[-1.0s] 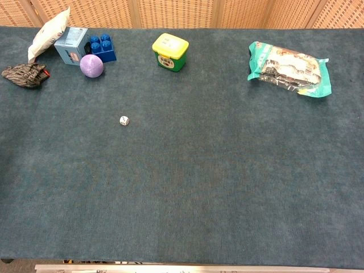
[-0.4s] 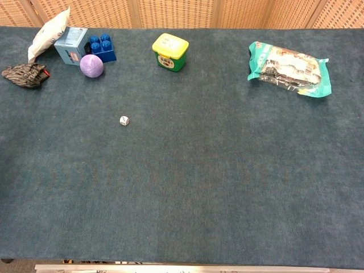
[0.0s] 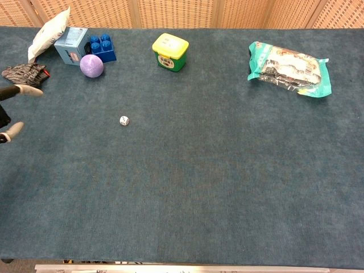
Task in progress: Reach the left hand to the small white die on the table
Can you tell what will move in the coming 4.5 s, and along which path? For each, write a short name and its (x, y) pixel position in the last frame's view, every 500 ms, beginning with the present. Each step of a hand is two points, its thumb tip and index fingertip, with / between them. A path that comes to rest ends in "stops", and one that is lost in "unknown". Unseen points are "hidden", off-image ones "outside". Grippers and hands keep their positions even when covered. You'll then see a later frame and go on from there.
small white die: (125, 121) (125, 121) (125, 121) (125, 121) (130, 123) (133, 124) (135, 125) (146, 127) stops
left robot hand: (22, 124)/(42, 94) (64, 131)/(88, 114) (82, 128)/(103, 113) (95, 132)/(115, 118) (108, 133)/(128, 119) (110, 132)/(131, 118) (111, 136)/(131, 123) (116, 136)/(137, 118) (73, 123)/(87, 89) (0, 131)/(4, 96)

